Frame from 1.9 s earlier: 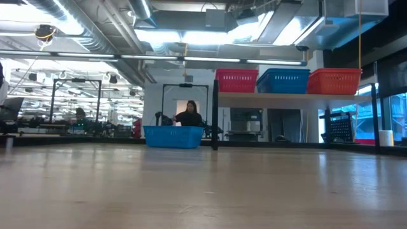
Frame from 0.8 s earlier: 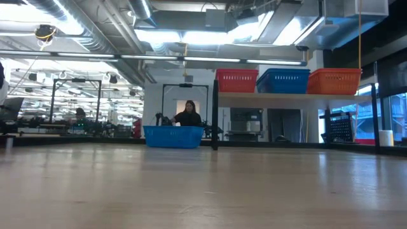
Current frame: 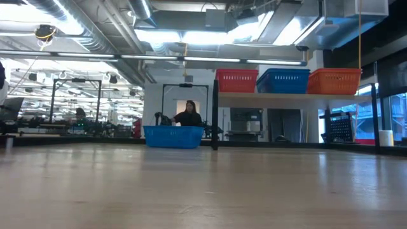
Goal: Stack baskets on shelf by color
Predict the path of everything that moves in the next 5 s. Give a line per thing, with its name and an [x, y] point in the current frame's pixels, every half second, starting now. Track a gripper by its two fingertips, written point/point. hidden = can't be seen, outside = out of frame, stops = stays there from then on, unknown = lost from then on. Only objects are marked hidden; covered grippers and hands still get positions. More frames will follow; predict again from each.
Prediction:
orange plastic basket: hidden hidden [203, 1] [213, 9] [229, 16] [268, 17] [310, 18] [330, 35] [341, 50] [342, 57] [337, 62]
robot's right gripper: outside outside outside outside outside outside outside [309, 12]/[309, 12] [319, 37]/[319, 37] [320, 40]/[322, 40] [317, 41]/[322, 40]

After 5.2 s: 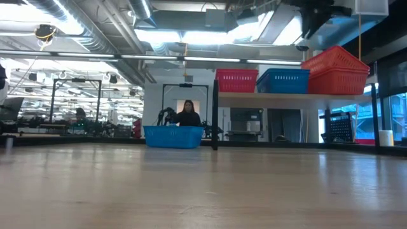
robot's right gripper: [303, 39]/[307, 40] [308, 50]/[308, 50] [310, 54]/[310, 54] [314, 63]/[314, 63] [308, 61]/[308, 61] [310, 57]/[310, 57] [314, 61]/[314, 61] [310, 49]/[310, 49] [314, 50]/[314, 50] [317, 52]/[317, 52] [316, 57]/[316, 57]

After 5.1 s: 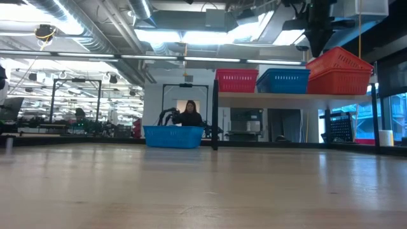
orange plastic basket: [339, 65] [340, 65] [340, 77] stops
robot's left gripper: [192, 1]/outside [192, 1]/outside [192, 1]/outside [164, 30]/[164, 28] [96, 14]/[95, 7] outside outside outside outside outside outside
robot's right gripper: [316, 58]/[316, 58] [312, 54]/[312, 54] [313, 62]/[313, 62] [283, 30]/[283, 30] [276, 8]/[276, 8] outside outside outside outside outside outside

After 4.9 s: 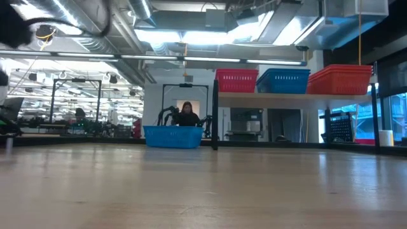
pink plastic basket: hidden [97, 10] [167, 4] [218, 18] [231, 41] [226, 51] [233, 50] [234, 53] stops
robot's left gripper: outside [84, 33]/[84, 33] outside [213, 18]/[213, 18] [219, 43]/[219, 43] [214, 52]/[214, 52] [220, 54]/[220, 54] [221, 60]/[221, 60] stops

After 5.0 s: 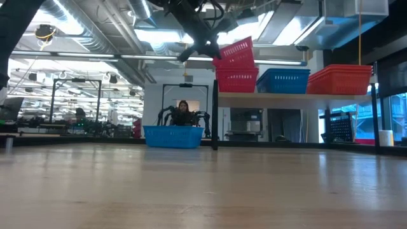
pink plastic basket: [233, 56] [234, 55] [235, 54] [238, 69] [240, 76] stops
robot's left gripper: [222, 60]/[222, 60] [219, 61]/[221, 59] [223, 58]/[223, 58] [222, 59]/[225, 57] [217, 32]/[220, 29] outside outside [187, 6]/[189, 2] [170, 53]/[170, 51] [171, 90]/[168, 87] [163, 95]/[161, 93]
robot's right gripper: outside outside outside outside outside [259, 39]/[259, 39] [253, 74]/[253, 74] [251, 69]/[251, 69] outside outside outside

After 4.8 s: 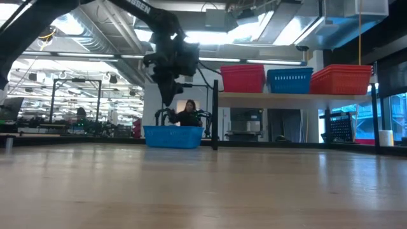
blue plastic basket: [173, 137] [173, 137] [172, 137] [171, 136] [170, 134] [165, 109] [165, 56] [176, 29] [184, 29] [189, 29] [193, 28]
robot's left gripper: [165, 102]/[163, 100] [158, 94]/[157, 92] [152, 119]/[150, 118] [150, 130]/[147, 129] [148, 133]/[147, 133] [140, 108]/[140, 108] [148, 57]/[148, 57] [161, 31]/[161, 31] [163, 34]/[163, 34] [166, 33]/[166, 33] [168, 31]/[168, 31]
robot's right gripper: outside outside outside outside outside outside outside outside outside [201, 6]/[203, 8] [205, 17]/[208, 18]

